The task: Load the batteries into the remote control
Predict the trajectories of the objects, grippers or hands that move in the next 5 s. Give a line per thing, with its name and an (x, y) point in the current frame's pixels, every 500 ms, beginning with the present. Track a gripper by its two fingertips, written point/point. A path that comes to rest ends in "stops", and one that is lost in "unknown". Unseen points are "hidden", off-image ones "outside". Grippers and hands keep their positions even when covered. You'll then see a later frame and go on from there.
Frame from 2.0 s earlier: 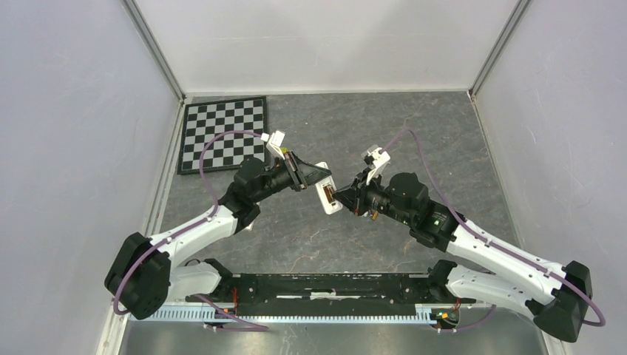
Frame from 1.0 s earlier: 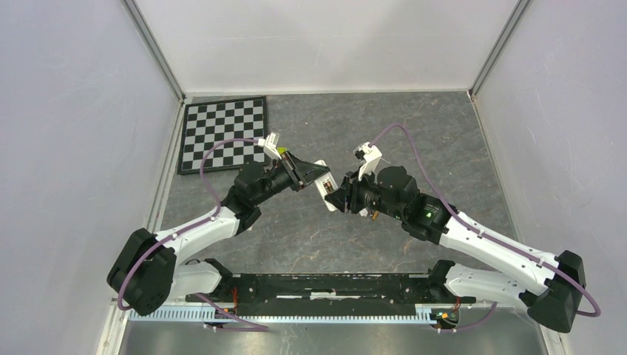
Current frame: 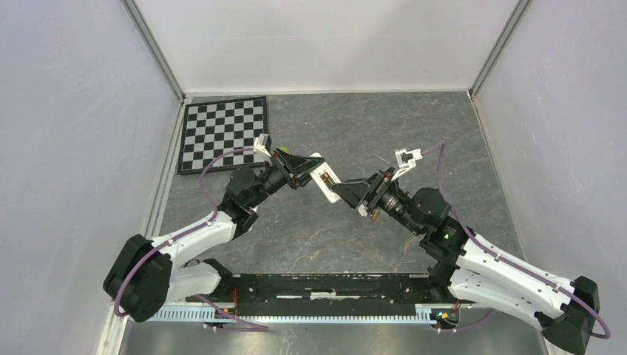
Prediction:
white remote control with battery compartment: (324, 177) (323, 177) (321, 176) (319, 175) (320, 181) (320, 187) (320, 192) (317, 192) (323, 203) (328, 215) (330, 219)
robot's left gripper: (324, 162)/(324, 159) (323, 159)/(322, 156) (323, 160)/(322, 156) (320, 159)/(319, 157) (317, 163)/(318, 162) (317, 168)/(319, 167) (319, 176)/(322, 174) (317, 176)/(320, 175) (296, 186)/(312, 175) (276, 192)/(294, 179) (273, 192)/(292, 179)
robot's right gripper: (333, 184)/(345, 181) (332, 182)/(339, 180) (330, 184)/(335, 183) (326, 183)/(330, 184) (324, 185)/(332, 187) (331, 192)/(347, 183) (319, 207)/(339, 191) (314, 203)/(324, 194) (327, 210)/(339, 202) (340, 234)/(350, 225) (327, 232)/(342, 220)

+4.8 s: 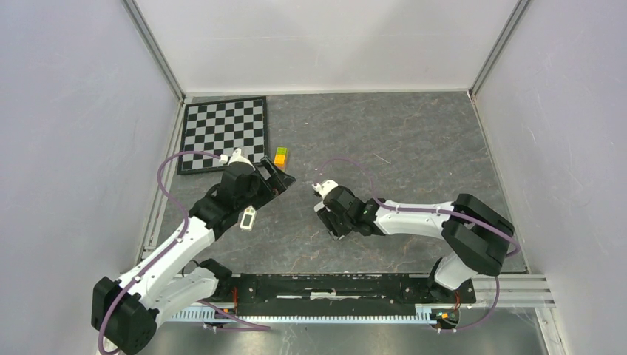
robot's left gripper: (274, 192)/(293, 179) (275, 191)/(293, 178) (295, 196)/(312, 186) (297, 196)/(314, 187) (297, 196)/(314, 187) (297, 196)/(314, 187) (297, 197)/(314, 187) (297, 196)/(313, 186) (295, 195)/(312, 185) (293, 199)/(310, 190) (308, 205)/(324, 200)
robot's right gripper: (331, 230)/(342, 221) (327, 221)/(342, 210) (356, 210)/(366, 205) (359, 216)/(369, 211) (360, 214)/(366, 211) (362, 213)/(365, 211) (361, 213)/(366, 211) (343, 202)/(360, 199) (343, 194)/(357, 195) (348, 195)/(353, 196) (350, 192)/(355, 194)

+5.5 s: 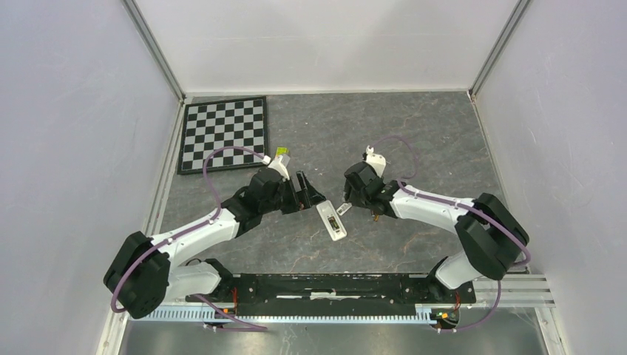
robot's left gripper: (306, 203)/(324, 198) (301, 200)/(320, 195) (296, 199)/(316, 194) (296, 201)/(315, 197) (305, 205)/(323, 201) (307, 205)/(325, 202) (305, 203)/(323, 199) (304, 204)/(322, 200) (309, 207)/(326, 204) (316, 211)/(333, 208) (325, 212)/(338, 209)
robot's right gripper: (346, 195)/(362, 198) (338, 195)/(354, 199) (344, 201)/(357, 205) (347, 202)/(354, 204) (348, 202)/(353, 203) (346, 201)/(359, 206) (342, 203)/(353, 207) (346, 206)/(350, 208) (347, 203)/(352, 205) (347, 198)/(352, 200) (338, 205)/(343, 207)

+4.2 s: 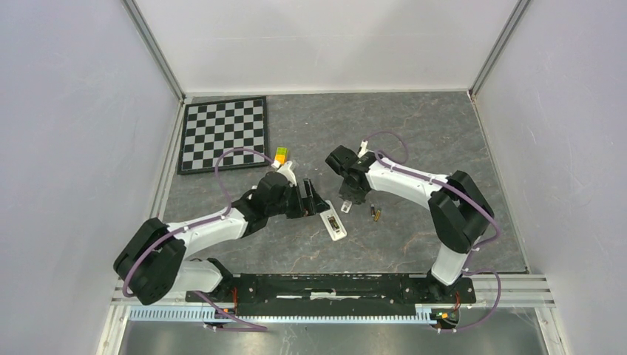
small white battery cover: (347, 205) (343, 207) (338, 208) (336, 206) (344, 211) (340, 220) (337, 228) (335, 230) (336, 230) stops
robot's left gripper: (311, 209)/(329, 207) (319, 211)/(335, 207) (329, 213)/(338, 211) (336, 213)/(336, 213) (341, 217)/(341, 217) (335, 227)/(335, 227) (331, 234)/(331, 234) (329, 235)/(329, 235) (313, 207)/(330, 218) (290, 206)/(313, 206) (292, 209)/(315, 207)
robot's right gripper: (349, 199)/(353, 200) (343, 201)/(348, 203) (335, 205)/(340, 207) (335, 202)/(341, 205) (338, 198)/(356, 191) (341, 224)/(345, 214) (339, 231)/(341, 226) (336, 228)/(336, 228) (339, 224)/(339, 224) (343, 234)/(343, 234) (345, 228)/(345, 228)

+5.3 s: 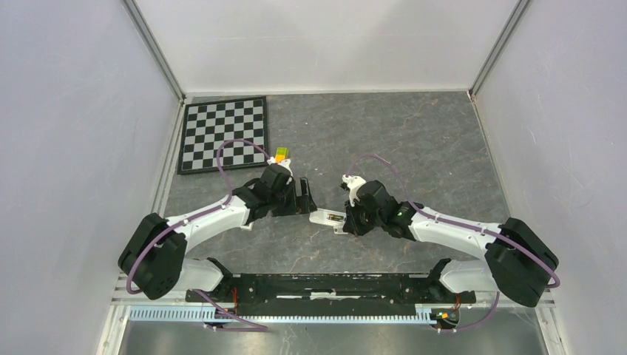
small white battery cover: (342, 229) (339, 220) stops
robot's left gripper: (293, 210)/(315, 208) (294, 215)/(315, 211) (299, 213)/(317, 210) (304, 212)/(319, 209) stops
robot's right gripper: (346, 227)/(346, 227) (338, 218)/(338, 218) (343, 216)/(343, 216) (342, 218)/(342, 218) (342, 216)/(342, 216) (341, 218)/(341, 218) (341, 217)/(341, 217) (340, 216)/(341, 216) (340, 215)/(345, 216) (344, 214)/(349, 215) (342, 214)/(344, 214)

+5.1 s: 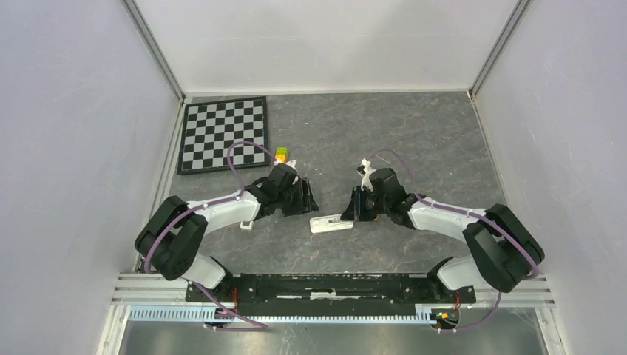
white remote control with battery compartment: (331, 224) (331, 224) (331, 224) (331, 223) (350, 214) (384, 198) (417, 182) (418, 181) (418, 181) hidden hidden
slim white remote with display: (250, 215) (250, 215) (250, 215) (250, 215) (250, 215) (250, 215) (250, 215) (250, 215) (251, 215) (269, 213) (304, 204)
robot's left gripper: (304, 211)/(318, 209) (301, 210)/(315, 208) (274, 201)/(298, 195) (252, 200)/(276, 190) (250, 201)/(274, 190) (248, 203)/(272, 192) (247, 207)/(271, 196) (237, 209)/(260, 196) (245, 211)/(261, 203) (264, 210)/(274, 207) (313, 201)/(320, 200)
robot's right gripper: (342, 217)/(344, 217) (341, 215)/(343, 214) (328, 220)/(339, 203) (333, 232)/(337, 211) (331, 221)/(333, 210) (359, 170)/(369, 164) (414, 178)/(426, 179) (408, 180)/(428, 182) (398, 169)/(419, 171) (369, 185)/(387, 183) (339, 187)/(350, 185)

